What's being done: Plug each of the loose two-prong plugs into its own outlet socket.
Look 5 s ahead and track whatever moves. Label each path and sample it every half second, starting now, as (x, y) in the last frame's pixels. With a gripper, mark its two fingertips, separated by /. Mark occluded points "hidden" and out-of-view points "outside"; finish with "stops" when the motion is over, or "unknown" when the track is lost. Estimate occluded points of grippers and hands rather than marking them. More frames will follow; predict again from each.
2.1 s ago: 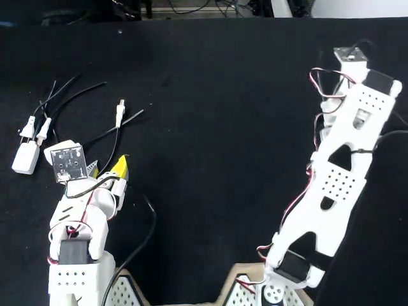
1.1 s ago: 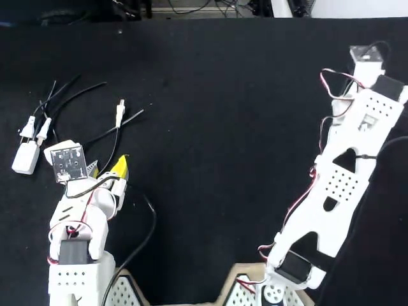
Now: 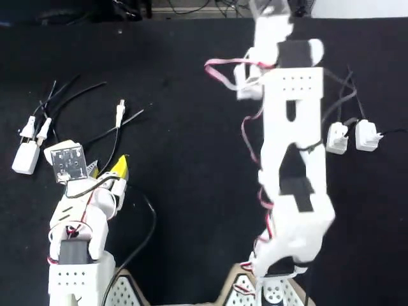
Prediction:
white outlet socket with black cord: hidden hidden hidden (72, 173) (72, 173) (72, 173) (72, 173) (72, 173) (75, 172) (78, 170) (81, 168)
left gripper: (124, 156)/(97, 164) (124, 156)/(97, 164) (96, 154)/(69, 166) (74, 153)/(45, 167) (71, 155)/(43, 165) (69, 157)/(40, 163) (64, 161)/(36, 165) (59, 167)/(31, 168) (70, 160)/(40, 163) (81, 152)/(49, 157) (89, 146)/(56, 153)
right gripper: (278, 86)/(256, 85) (258, 143)/(238, 147) (248, 153)/(231, 158) (240, 161)/(226, 166) stops

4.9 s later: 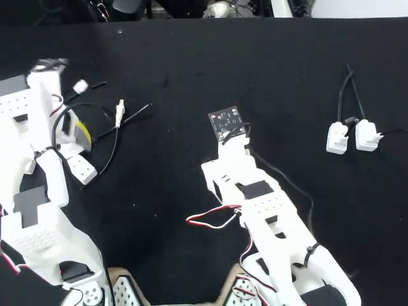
white outlet socket with black cord: (69, 149) (69, 149) (69, 147) (64, 142) (82, 129) (114, 175) (128, 192) (128, 189) (131, 190) (135, 197) (136, 199)
white two-prong plug with black cord: (120, 113) (120, 113) (120, 113) (106, 106) (152, 118) (154, 121) stops
left gripper: (89, 146)/(56, 153) (85, 145)/(55, 153) (84, 153)/(60, 143) (71, 148)/(59, 136) (89, 138)/(76, 126) (124, 180)/(110, 169) (133, 192)/(121, 183) (125, 184)/(115, 178) (128, 186)/(119, 181) (144, 198)/(136, 194) (127, 184)/(119, 181)
right gripper: (239, 163)/(226, 168) (239, 163)/(226, 168) (239, 163)/(226, 168) (239, 163)/(226, 168) (239, 163)/(226, 168) (253, 161)/(239, 164) (259, 160)/(245, 163) stops

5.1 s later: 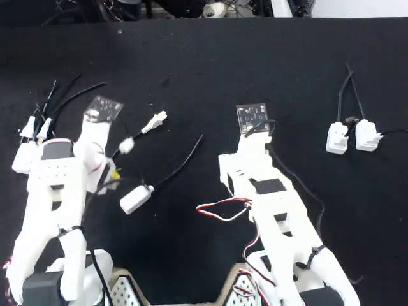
white outlet socket with black cord: (136, 199) (147, 212) (147, 212) (191, 223) (191, 223) (191, 223) (191, 223) (192, 223) (216, 206) (220, 200) (215, 196)
left gripper: (119, 178)/(111, 176) (142, 212)/(135, 208) (129, 194)/(122, 191) (183, 226)/(177, 221) (188, 187)/(178, 180) (184, 171)/(165, 166) (151, 182)/(120, 185) (174, 209)/(148, 202) (206, 207)/(184, 194) (196, 171)/(170, 163) (166, 155)/(138, 165)
right gripper: (259, 160)/(245, 163) (260, 160)/(246, 163) (268, 159)/(254, 160) (287, 155)/(273, 154) (287, 155)/(273, 154) (287, 155)/(273, 154) (287, 155)/(273, 154) (296, 155)/(282, 154) (307, 159)/(293, 156) (314, 164)/(300, 161) (315, 166)/(301, 162)

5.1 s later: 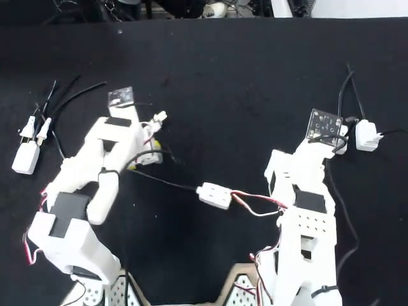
white outlet socket with black cord: (214, 196) (214, 195) (214, 195) (214, 195) (204, 186) (193, 178) (192, 177) (191, 175) (190, 174) (198, 194) (198, 194)
left gripper: (159, 153)/(131, 168) (131, 173)/(104, 182) (135, 183)/(112, 171) (140, 201)/(131, 180) (128, 197)/(122, 183) (117, 193)/(113, 185) (140, 181)/(135, 174) (163, 169)/(157, 164) (186, 157)/(180, 153) (197, 159)/(189, 153) (161, 140)/(146, 131)

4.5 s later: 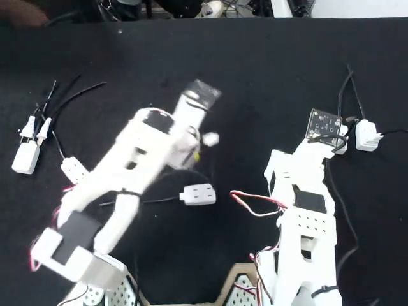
white two-prong plug with black cord: hidden (154, 122) (154, 122) (154, 122) (151, 123) (146, 125) hidden hidden (229, 186) hidden hidden
left gripper: (197, 159)/(189, 153) (161, 140)/(146, 131) (152, 134)/(136, 122) (159, 135)/(144, 121) (155, 131)/(144, 122) (154, 130)/(146, 125) (162, 140)/(155, 135) (195, 171)/(187, 165) (220, 184)/(213, 177) (205, 184)/(199, 177) (163, 174)/(157, 169)
right gripper: (315, 166)/(301, 162) (315, 166)/(301, 162) (315, 166)/(301, 162) (315, 166)/(301, 162) (315, 166)/(301, 162) (316, 166)/(302, 162) (319, 167)/(304, 162) (331, 174)/(310, 168) (328, 185)/(302, 178) (306, 187)/(278, 183) (272, 182)/(244, 183)

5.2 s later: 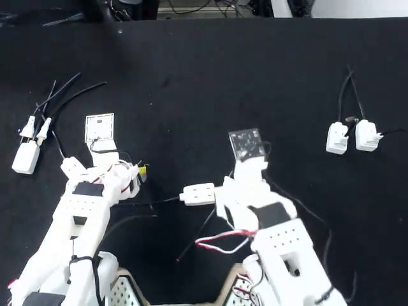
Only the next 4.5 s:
right gripper: (258, 180)/(230, 184) (249, 184)/(224, 186) (242, 186)/(227, 186) (248, 166)/(240, 168) (262, 147)/(258, 154) (252, 177)/(248, 184) (252, 182)/(247, 188) stops

